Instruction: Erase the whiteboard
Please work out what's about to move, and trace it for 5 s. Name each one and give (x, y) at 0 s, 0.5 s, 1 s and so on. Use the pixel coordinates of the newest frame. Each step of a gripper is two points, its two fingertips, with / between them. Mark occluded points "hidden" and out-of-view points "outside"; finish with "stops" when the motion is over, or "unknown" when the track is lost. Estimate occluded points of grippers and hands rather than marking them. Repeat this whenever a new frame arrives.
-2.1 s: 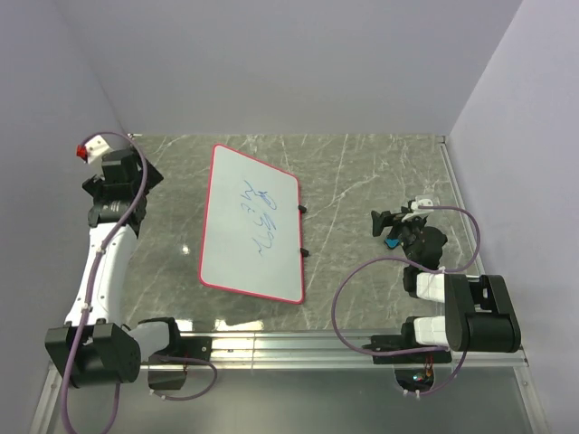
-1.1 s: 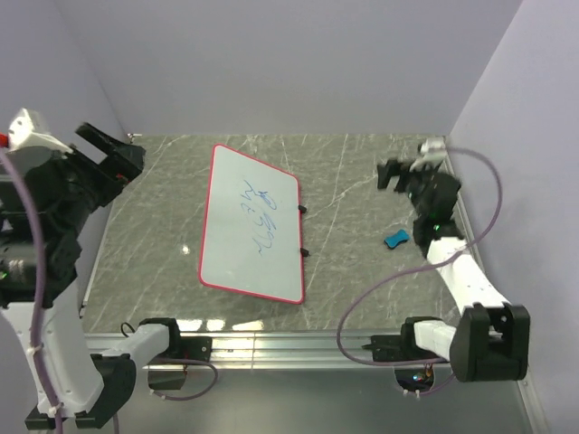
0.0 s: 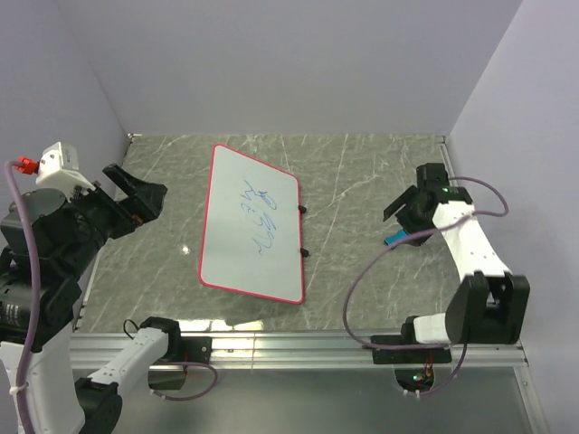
blue bone-shaped eraser: (396, 239) (396, 239) (396, 238) (393, 239) (383, 227) (363, 198) (343, 195) (307, 185) (263, 176) (248, 171) (261, 175)
robot's left gripper: (129, 201)/(162, 184) (132, 206)/(166, 189) (142, 206)/(175, 189) (149, 207)/(181, 190) (166, 198)/(196, 181) (187, 204)/(213, 191) (214, 201)/(225, 196) (225, 197)/(227, 196) stops
robot's right gripper: (387, 221)/(405, 241) (388, 230)/(405, 247) (396, 232)/(404, 241) (397, 233)/(403, 240) (384, 227)/(390, 232) (362, 191)/(368, 196) (348, 190)/(353, 195) (301, 176)/(306, 179) (259, 171)/(264, 174) (241, 166)/(247, 169) (257, 171)/(263, 173)

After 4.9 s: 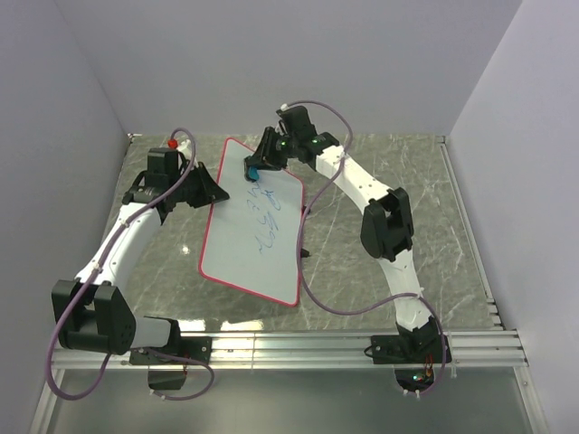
blue bone-shaped eraser: (252, 169) (287, 192) (280, 193) (280, 197) (289, 205) (288, 205) (259, 190) (254, 189) (249, 190) (245, 190) (287, 207)
robot's left gripper: (226, 197)/(227, 196) (226, 198)/(228, 197) (228, 197)/(230, 196) (230, 195)/(232, 195) (229, 197)/(231, 196) (231, 196)/(233, 195) (235, 190)/(237, 190) stops
robot's right gripper: (249, 165)/(255, 168) (284, 189)/(290, 192) (275, 188)/(282, 190) (232, 174)/(238, 175) (278, 194)/(283, 197) (285, 200)/(291, 203) (247, 183)/(253, 185) (290, 200)/(295, 203) (278, 192)/(284, 194) (242, 185)/(248, 187) (296, 207)/(302, 210)

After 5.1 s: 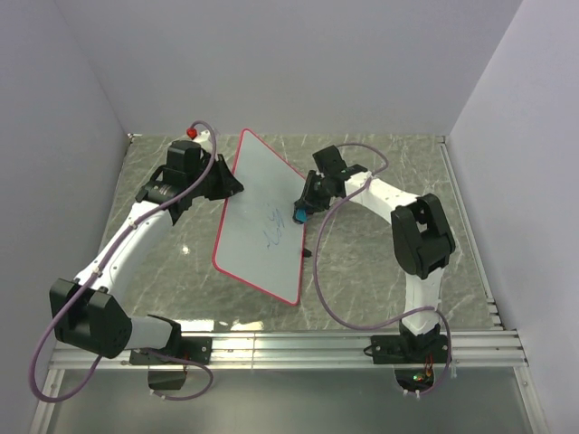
blue bone-shaped eraser: (299, 212) (266, 199) (280, 207) (283, 212) (275, 210) (294, 218) (283, 219) (264, 219) (285, 229) (268, 228) (277, 237)
robot's right gripper: (297, 208)/(303, 210) (262, 194)/(269, 195) (274, 202)/(280, 204) (283, 208)/(289, 210) (247, 200)/(254, 201) (290, 213)/(296, 215) (271, 212)/(278, 212) (257, 211)/(264, 212) (291, 228)/(298, 229) (246, 217)/(252, 217) (275, 232)/(282, 232)

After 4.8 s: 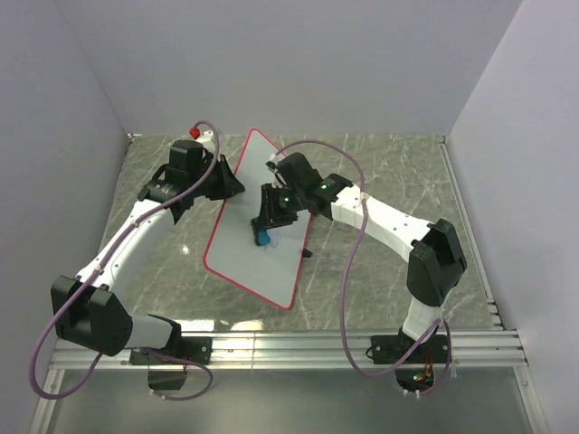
blue bone-shaped eraser: (261, 233) (283, 241) (277, 244) (272, 249) (282, 250) (301, 244) (329, 222) (360, 237) (366, 239) (368, 234) (372, 234)
robot's left gripper: (242, 189)/(244, 188) (241, 189)/(244, 188) (246, 185)/(248, 185) (247, 183)/(249, 183) (247, 183)/(249, 183) (249, 183)/(251, 182) (249, 182)/(251, 182) (241, 197)/(249, 195) (234, 207)/(251, 204) (224, 201)/(244, 196) (215, 199)/(236, 194)
robot's right gripper: (257, 228)/(263, 227) (284, 234)/(291, 234) (256, 241)/(263, 240) (265, 243)/(271, 242) (278, 245)/(285, 245) (293, 238)/(300, 238) (328, 215)/(335, 217) (362, 230)/(368, 232) (351, 230)/(375, 238) (350, 225)/(376, 233) (345, 220)/(372, 230)

